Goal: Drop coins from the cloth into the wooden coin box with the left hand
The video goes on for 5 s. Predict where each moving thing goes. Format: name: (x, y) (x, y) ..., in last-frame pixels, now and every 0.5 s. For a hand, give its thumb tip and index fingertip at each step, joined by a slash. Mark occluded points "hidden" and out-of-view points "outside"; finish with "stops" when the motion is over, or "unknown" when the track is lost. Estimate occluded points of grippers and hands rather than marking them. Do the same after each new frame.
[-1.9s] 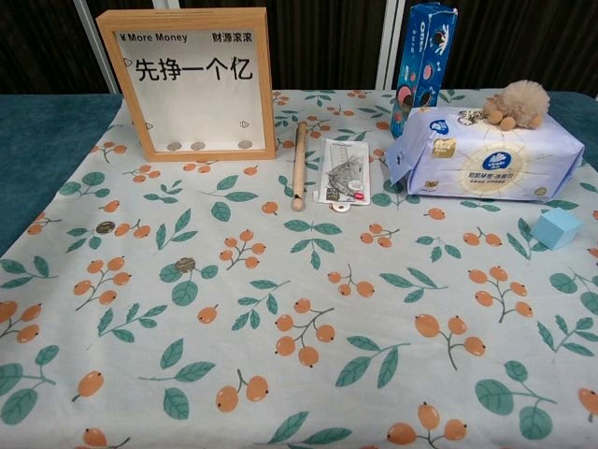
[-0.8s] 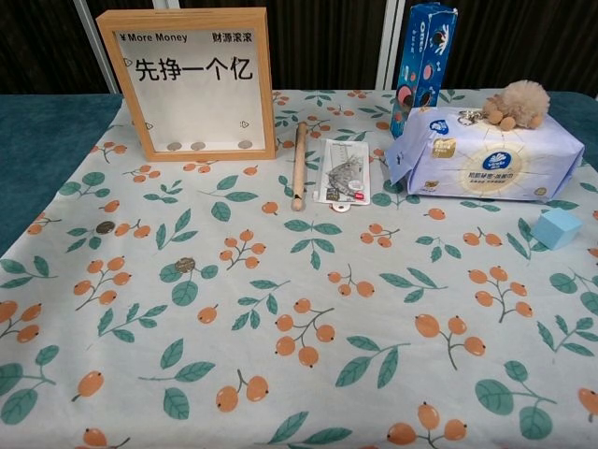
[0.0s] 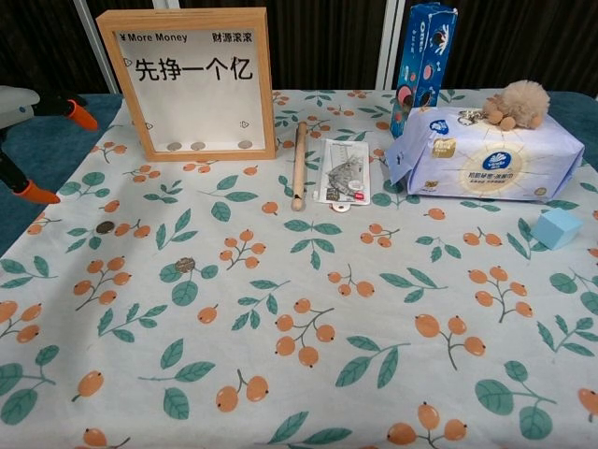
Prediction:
silver coin: (106, 227) (106, 227) (106, 227) (106, 227) (106, 227) (106, 227) (106, 227) (104, 225) (102, 224) (93, 224) (92, 189)
robot hand with orange fingertips: (59, 200)/(96, 128) (76, 217)/(106, 152) (92, 222)/(122, 158) (103, 228)/(133, 166) (107, 232)/(137, 170) (107, 232)/(137, 170) (109, 233)/(139, 171) (109, 233)/(132, 184) (108, 233)/(106, 217) (101, 227)/(93, 222) (99, 194)/(92, 188)

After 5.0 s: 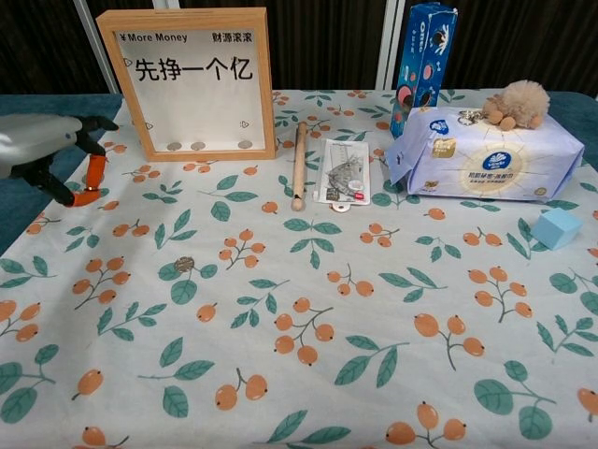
silver coin: (92, 189) hidden hidden hidden hidden (191, 6) (189, 7) (198, 57) (214, 116) (224, 145) (224, 145)
robot hand with orange fingertips: (99, 194)/(92, 188) outside outside outside outside (196, 4)/(191, 0) (195, 6)/(190, 1) (195, 4)/(196, 6) (194, 2)/(202, 5) outside (140, 154)/(171, 105)

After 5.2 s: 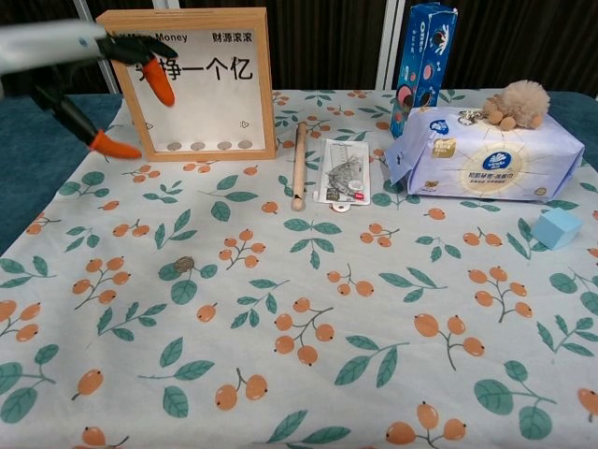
robot hand with orange fingertips: (140, 154)/(171, 105) (194, 233)/(239, 181) (192, 262)/(249, 195) (187, 266)/(245, 199) (185, 268)/(243, 204) (185, 268)/(241, 205) (184, 268)/(240, 203) (181, 266)/(237, 200) (181, 270)/(238, 206) (183, 271)/(235, 215) (184, 272)/(217, 236)

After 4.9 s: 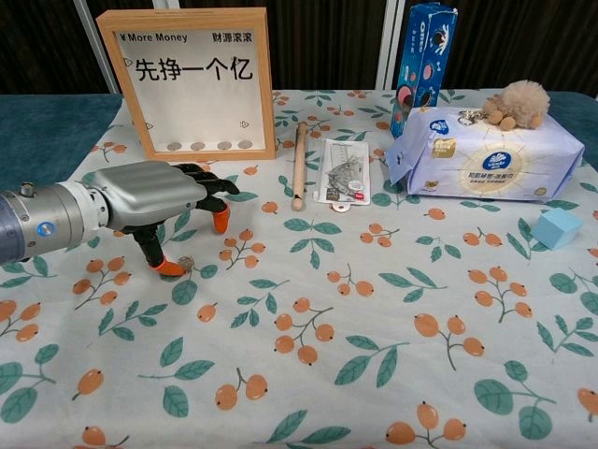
silver coin: (185, 264) (185, 264) (185, 264) (184, 263) (185, 262) (186, 258) (184, 255) (186, 227) (189, 113) hidden hidden
robot hand with orange fingertips: (184, 272)/(221, 233) (184, 272)/(204, 248) (183, 272)/(191, 255) (183, 272)/(193, 254) (185, 270)/(192, 257) (187, 264)/(189, 259) (186, 261)/(186, 256) (190, 233)/(189, 228) (195, 122)/(195, 118) (193, 0)/(193, 0) outside

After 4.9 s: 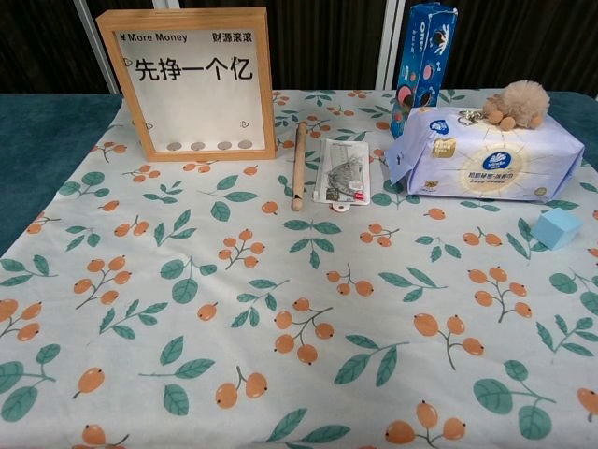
silver coin: (224, 145) (224, 145) (224, 145) (224, 145) (224, 145) (224, 145) (224, 145) (224, 145) (224, 145) (229, 145) (251, 143)
silver coin: hidden hidden hidden hidden (183, 5) (184, 5) (183, 6) (183, 9) (184, 9) (198, 104) (189, 145)

